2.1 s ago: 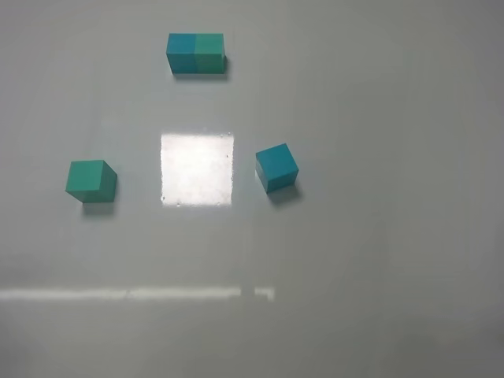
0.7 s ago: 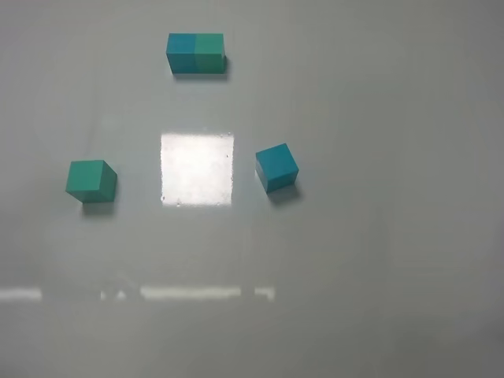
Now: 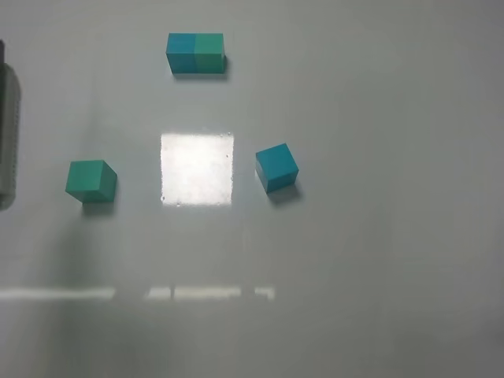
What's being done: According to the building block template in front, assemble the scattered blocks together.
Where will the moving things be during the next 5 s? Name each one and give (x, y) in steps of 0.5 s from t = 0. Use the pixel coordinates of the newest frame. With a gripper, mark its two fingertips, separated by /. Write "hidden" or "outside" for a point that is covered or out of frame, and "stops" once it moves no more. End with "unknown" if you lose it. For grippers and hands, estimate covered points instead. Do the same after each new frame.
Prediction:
green cube: (91, 181) (91, 181) (91, 181) (91, 181) (92, 182) (122, 147) (185, 112) (247, 130) (308, 147) (306, 158) (304, 160)
black robot gripper: outside outside (83, 206)/(85, 146) (93, 209)/(95, 150) (101, 209)/(103, 159) (133, 171)/(129, 132) (195, 137)/(186, 97) (255, 150)/(244, 116) (314, 163)/(302, 134) (312, 173)/(302, 145) (310, 175)/(300, 146)

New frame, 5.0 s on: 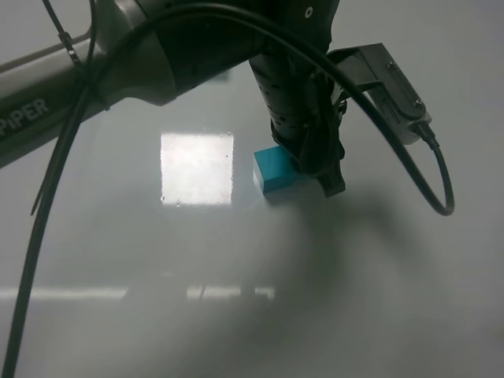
black robot gripper: (310, 175)/(300, 146) (314, 184)/(301, 137) (319, 183)/(303, 136) (317, 180)/(302, 133) (308, 183)/(296, 136) (302, 185)/(291, 140) (302, 179)/(293, 150) (305, 175)/(293, 148) (308, 171)/(297, 143) (308, 170)/(298, 141) (302, 177)/(295, 147)

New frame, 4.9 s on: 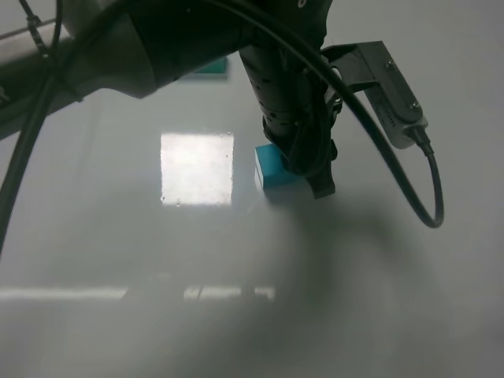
green cube: (306, 160) (303, 163) (303, 158) (281, 127) (211, 122) (168, 110) (183, 138) (184, 141) stops
blue cube: (276, 165) (273, 167) (271, 161) (246, 133) (175, 127) (133, 111) (150, 141) (151, 144) stops
black robot gripper: (302, 176)/(296, 146) (298, 179)/(293, 149) (297, 174)/(293, 144) (276, 145)/(270, 113) (208, 142)/(203, 108) (167, 130)/(167, 94) (181, 156)/(180, 123) (184, 161)/(182, 122) (183, 143)/(177, 88) (170, 95)/(160, 32) outside

